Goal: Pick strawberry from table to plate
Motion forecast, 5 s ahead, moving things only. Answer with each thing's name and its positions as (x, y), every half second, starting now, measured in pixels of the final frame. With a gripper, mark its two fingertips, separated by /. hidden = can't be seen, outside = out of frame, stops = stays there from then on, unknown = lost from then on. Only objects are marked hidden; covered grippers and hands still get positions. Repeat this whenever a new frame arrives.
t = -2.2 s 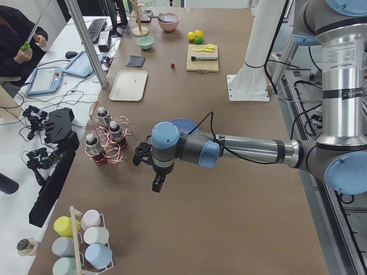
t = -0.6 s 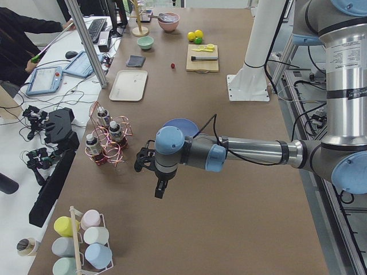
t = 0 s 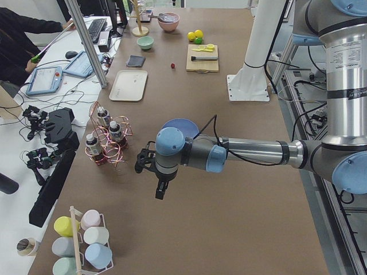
robot's left gripper: (161, 195)/(168, 175) (162, 196)/(168, 176) (162, 196)/(169, 176) (165, 198)/(171, 178) (166, 199)/(172, 179) (166, 199)/(172, 179) (152, 177)/(161, 159) (147, 160)/(157, 144) (155, 149)/(161, 133) (163, 151)/(167, 137) (170, 154)/(173, 143)
robot's right gripper: (175, 6)/(176, 2) (174, 6)/(175, 1) (174, 6)/(175, 1) (174, 6)/(175, 1) (175, 6)/(176, 2) (176, 6)/(176, 1) (174, 4)/outside (173, 5)/(174, 1) (170, 16)/(171, 12) (171, 27)/(172, 23) (172, 30)/(173, 25)

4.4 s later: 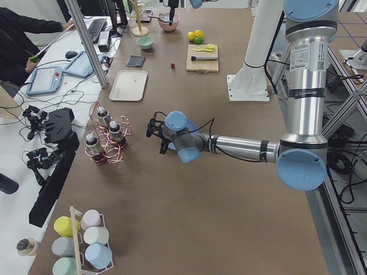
blue plate: (180, 134) (180, 133) (180, 131) (178, 111) (177, 92) (180, 89) (183, 85) (185, 82) stops
robot's left gripper: (162, 150)/(167, 135) (169, 154)/(172, 142) (173, 150)/(174, 147) (176, 133)/(176, 133) (173, 105)/(173, 105) (184, 90)/(184, 89) (185, 93)/(185, 92) (177, 96)/(177, 86) (166, 97)/(168, 84) (156, 104)/(161, 92) (151, 106)/(156, 94)
robot's right gripper: (171, 26)/(172, 22) (172, 29)/(173, 25) (171, 30)/(172, 26) (171, 30)/(172, 26) (171, 32)/(172, 28) (170, 38)/(172, 34) (173, 44)/(174, 40) (176, 50)/(177, 45) (175, 59)/(176, 53) (172, 65)/(173, 59) (173, 68)/(174, 63)

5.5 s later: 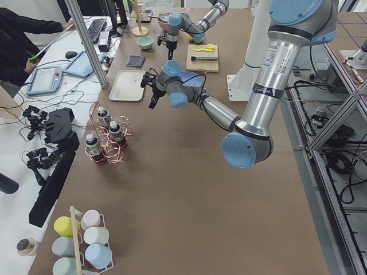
red strawberry: hidden hidden (181, 74) (182, 78) (184, 81) stops
robot's left gripper: (150, 108)/(155, 96) (149, 110)/(154, 98) (149, 125)/(155, 112) (149, 132)/(155, 119) (149, 133)/(155, 120) (147, 141)/(154, 128) (142, 169)/(151, 153) (144, 187)/(153, 169) (152, 199)/(159, 180) (151, 198)/(158, 179) (148, 197)/(156, 178)
robot's right gripper: (169, 65)/(170, 63) (170, 65)/(170, 63) (184, 78)/(183, 75) (185, 83)/(185, 80) (185, 83)/(185, 77) (180, 63)/(181, 56) (175, 31)/(174, 24) (174, 8)/(173, 3) (177, 0)/outside stops

